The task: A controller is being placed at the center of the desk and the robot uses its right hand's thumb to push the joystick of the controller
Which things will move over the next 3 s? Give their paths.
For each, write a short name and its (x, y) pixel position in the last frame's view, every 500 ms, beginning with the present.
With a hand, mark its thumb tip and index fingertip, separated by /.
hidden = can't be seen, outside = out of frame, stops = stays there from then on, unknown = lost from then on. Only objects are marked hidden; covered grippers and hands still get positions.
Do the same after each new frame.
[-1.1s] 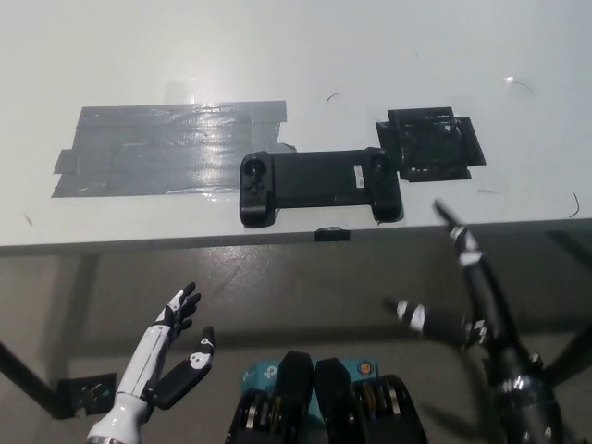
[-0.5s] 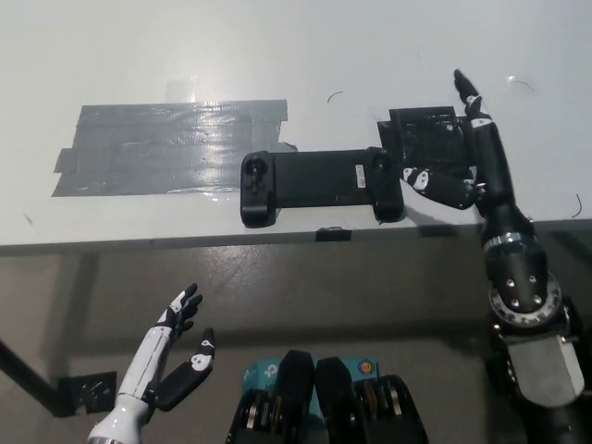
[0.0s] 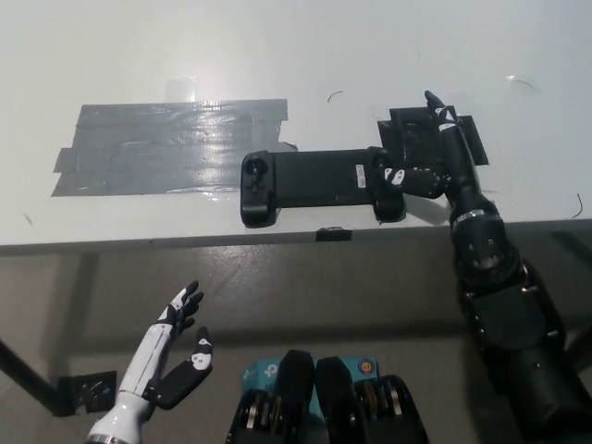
left robot hand: (203, 327)/(196, 281) (198, 321)/(200, 276) (203, 318)/(201, 273) (208, 316)/(202, 272) (210, 314)/(201, 270) (211, 320)/(200, 276) (212, 331)/(200, 286)
right robot hand: (376, 172)/(427, 92) (364, 165)/(418, 98) (385, 143)/(421, 94) (374, 120)/(433, 38) (367, 221)/(435, 114) (375, 331)/(424, 229) (377, 357)/(415, 263)

